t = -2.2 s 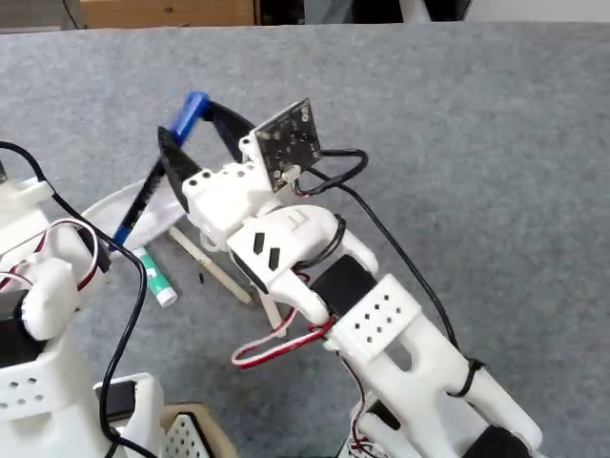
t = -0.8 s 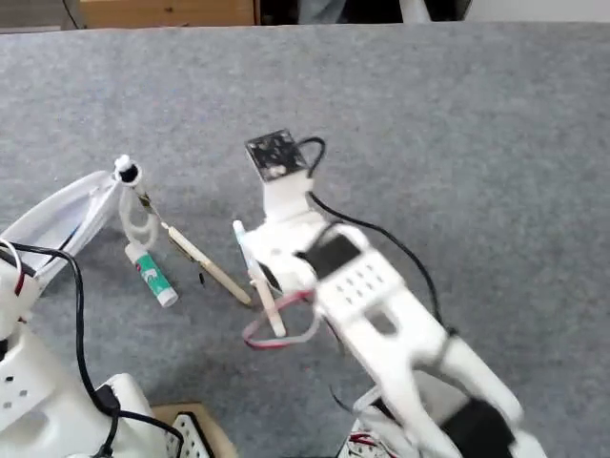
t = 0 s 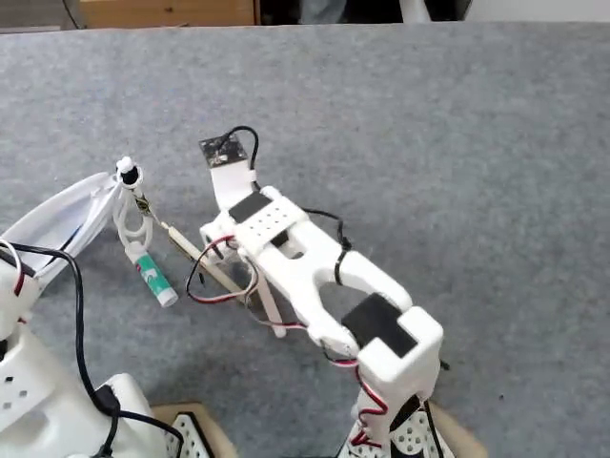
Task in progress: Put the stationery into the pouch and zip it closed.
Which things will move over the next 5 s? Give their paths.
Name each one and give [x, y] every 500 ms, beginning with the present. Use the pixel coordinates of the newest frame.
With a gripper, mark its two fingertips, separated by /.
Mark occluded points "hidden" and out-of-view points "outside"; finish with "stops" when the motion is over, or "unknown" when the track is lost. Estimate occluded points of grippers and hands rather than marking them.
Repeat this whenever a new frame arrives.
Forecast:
translucent zipper pouch: [59, 228] [59, 228] [63, 227] [95, 219] [150, 215] [152, 215] [148, 219] [148, 217] [145, 218] [103, 213] [48, 218]
blue and black pen: [63, 244] [63, 244] [67, 243] [97, 234] [159, 218] [158, 222] [152, 229] [149, 231] [144, 232] hidden hidden
pastel pink and blue pen: [259, 279] [253, 279] [245, 257] [219, 176] [215, 162] [149, 162] [167, 155] [177, 152] [149, 218] [107, 228] [50, 234]
left gripper: [30, 283]/[23, 281] [30, 283]/[23, 281] [35, 281]/[27, 279] [62, 272]/[54, 270] [108, 269]/[100, 267] [109, 269]/[102, 267] [109, 270]/[101, 268] [109, 270]/[101, 268] [106, 268]/[98, 267] [69, 266]/[61, 265] [18, 281]/[11, 279]
right gripper: [230, 258]/[257, 246] [234, 248]/[251, 242] [227, 219]/[243, 215] [197, 112]/[219, 107] [194, 103]/[220, 90] [115, 117]/[142, 94] [137, 111]/[162, 93] [155, 106]/[177, 93] [177, 111]/[212, 86] [240, 199]/[275, 178] [217, 253]/[248, 236]

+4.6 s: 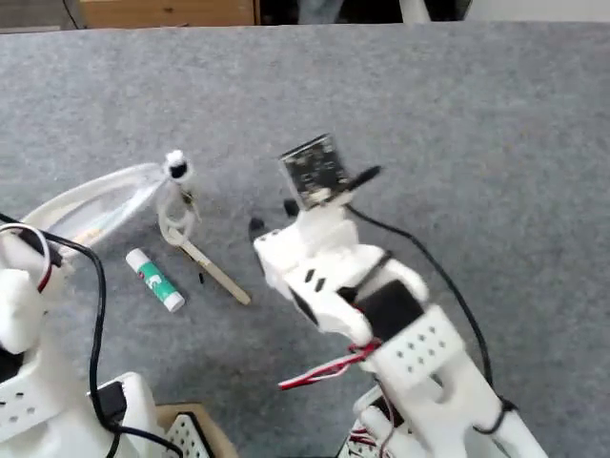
translucent zipper pouch: [93, 212] [36, 219] [26, 224] [26, 224] [26, 224] [26, 224] [88, 216] [127, 224] [134, 233] [134, 235] [140, 243]
pastel pink and blue pen: [98, 226] [38, 236] [27, 239] [27, 239] [27, 239] [27, 239] [101, 226] [134, 237] [142, 243] stops
beige pen: [208, 264] [208, 264] [208, 264] [205, 264] [199, 263] [195, 261] [208, 185] [189, 158] [163, 188] [137, 152] [140, 153]
left gripper: [60, 265]/[52, 265] [8, 284]/[1, 282] [2, 289]/[0, 287] [2, 289]/[0, 287] [2, 289]/[0, 287] [2, 289]/[0, 287] [56, 269]/[48, 269] [89, 270]/[81, 268] [99, 279]/[92, 277] [100, 284]/[92, 282] [101, 285]/[93, 283]
right gripper: [254, 220]/[289, 201] [208, 261]/[237, 245] [182, 252]/[209, 238] [173, 247]/[194, 235] [173, 238]/[188, 231] [174, 225]/[189, 220] [193, 142]/[210, 137] [174, 102]/[199, 95] [137, 143]/[160, 133] [107, 100]/[129, 89] [111, 96]/[132, 87]

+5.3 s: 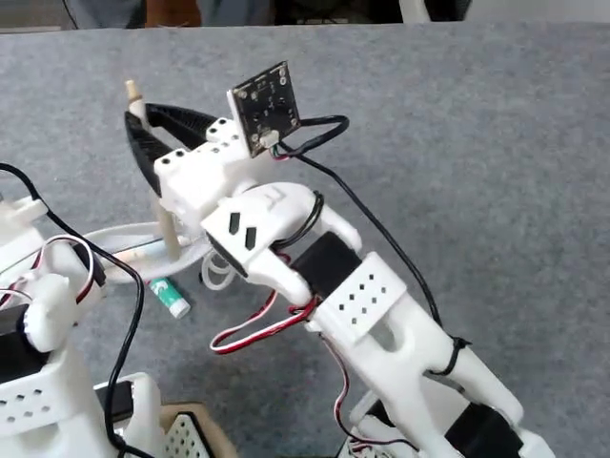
translucent zipper pouch: [148, 253] [152, 259] [139, 238] [132, 235] [101, 229] [46, 247] [19, 256] [16, 258] [43, 253] [87, 243] [131, 234]
pastel pink and blue pen: [145, 251] [144, 255] [139, 243] [132, 242] [116, 238] hidden hidden hidden hidden hidden [150, 239]
beige pen: [154, 174] [170, 193] [149, 239] [126, 244] [112, 241] hidden hidden hidden hidden hidden [150, 245]
green and white glue stick: [161, 286] [161, 286] [161, 286] [161, 286] [161, 286] [161, 286] hidden [161, 286] [173, 263] [192, 225] [211, 187]
left gripper: [102, 285]/[94, 283] [96, 283]/[89, 281] [93, 281]/[85, 280] [87, 280]/[79, 278] [71, 272]/[63, 271] outside outside outside outside outside [103, 270]/[95, 268]
right gripper: [127, 114]/[146, 106] [159, 139]/[181, 131] [164, 227]/[187, 205] [177, 251]/[205, 212] [196, 252]/[226, 221] [179, 276]/[207, 253] [157, 291]/[183, 270] [146, 290]/[169, 273] [155, 259]/[180, 245] [171, 211]/[202, 198] [187, 163]/[224, 150]

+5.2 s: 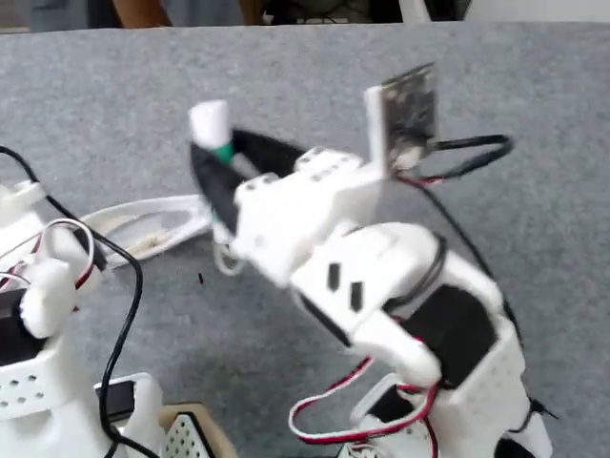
translucent zipper pouch: [149, 230] [153, 233] [153, 233] [152, 232] [151, 225] [156, 231] [161, 238] [167, 246] [168, 244] [165, 243] [148, 238]
green and white glue stick: [218, 172] [173, 175] [179, 169] [182, 185] [181, 238] [177, 250] [174, 274] [190, 279] [228, 312] [270, 384] [278, 399]
left gripper: [103, 270]/[95, 268] [107, 276]/[99, 274] [106, 276]/[99, 274] [105, 275]/[97, 273] [104, 275]/[96, 273] [104, 275]/[97, 273] [106, 278]/[99, 276] [108, 280]/[101, 278] [110, 281]/[102, 279] [109, 283]/[101, 281] [96, 280]/[89, 279]
right gripper: [193, 144]/[233, 131] [146, 152]/[178, 140] [157, 147]/[188, 136] [154, 174]/[180, 157] [146, 237]/[169, 210] [143, 252]/[167, 222] [141, 277]/[161, 249] [161, 285]/[184, 257] [198, 297]/[230, 264] [256, 317]/[283, 290] [267, 342]/[291, 316]

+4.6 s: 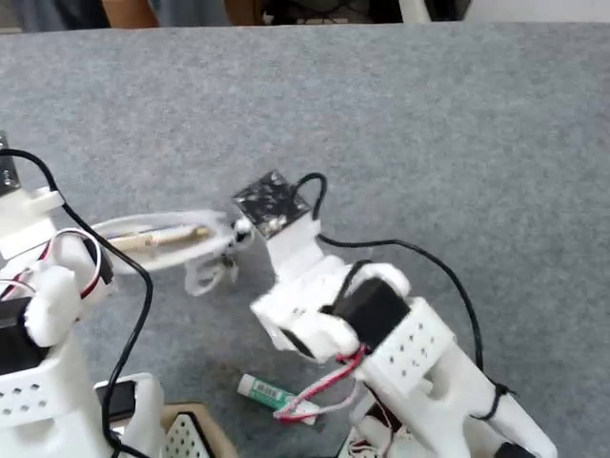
translucent zipper pouch: [164, 242] [144, 237] [123, 231] [106, 230] [91, 231] [91, 230] [91, 229] [91, 229] [91, 229] [116, 225] [147, 242]
blue and black pen: [154, 232] [140, 231] [125, 230] [110, 232] [95, 236] [95, 235] [95, 235] [95, 235] [95, 235] hidden hidden
pastel pink and blue pen: [158, 236] [141, 236] [123, 236] [109, 237] [96, 239] [96, 238] [96, 238] [96, 238] [96, 238] [114, 219] [147, 236]
beige pen: [159, 239] [140, 240] [122, 240] [108, 242] [97, 243] [97, 242] [97, 241] [97, 241] [97, 241] [110, 223] [150, 241]
green and white glue stick: [278, 399] [278, 399] [278, 399] [278, 399] [278, 399] [278, 398] [274, 394] [264, 374] [238, 290] [264, 202] [249, 204]
left gripper: [109, 283]/[101, 281] [93, 279]/[86, 278] [78, 275]/[70, 274] [65, 275]/[57, 274] [54, 276]/[47, 275] [54, 276]/[47, 275] [54, 275]/[47, 274] [54, 276]/[47, 275] [54, 276]/[47, 275] [74, 283]/[67, 281] [102, 294]/[94, 291]
right gripper: [268, 322]/[294, 296] [266, 347]/[290, 322] [265, 372]/[286, 347] [258, 392]/[278, 364] [249, 406]/[266, 375] [249, 399]/[262, 378] [245, 394]/[258, 373] [235, 369]/[252, 347] [212, 281]/[242, 258] [247, 184]/[276, 163] [233, 185]/[265, 166]

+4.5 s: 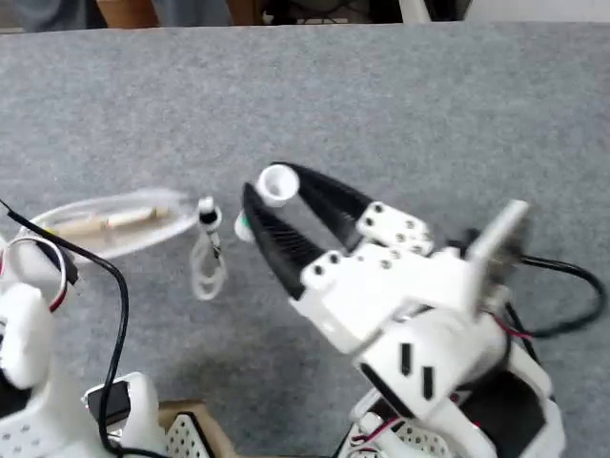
translucent zipper pouch: [116, 225] [147, 242] [179, 259] [198, 268] [198, 267] stops
pastel pink and blue pen: [114, 219] [147, 236] [180, 252] [199, 261] [200, 259] [199, 259] [199, 259] [199, 260] [202, 264] stops
beige pen: [110, 223] [150, 241] [191, 258] [216, 268] [217, 266] [217, 266] [216, 266] [216, 267] [217, 271] stops
green and white glue stick: [264, 202] [249, 204] [235, 206] [223, 216] [215, 240] [208, 248] [200, 253] [197, 257] [202, 262] stops
left gripper: [74, 283]/[67, 281] [102, 294]/[94, 291] [129, 304]/[122, 301] [146, 310]/[138, 307] [146, 310]/[138, 307] [145, 309]/[137, 306] [143, 308]/[135, 305] stops
right gripper: [247, 184]/[276, 163] [233, 185]/[265, 166] [220, 185]/[253, 169] [205, 199]/[237, 181] [190, 234]/[216, 208] [221, 264]/[249, 237] [265, 294]/[296, 267] [272, 300]/[305, 274] [269, 296]/[294, 273] [266, 292]/[282, 273] [281, 295]/[291, 267]

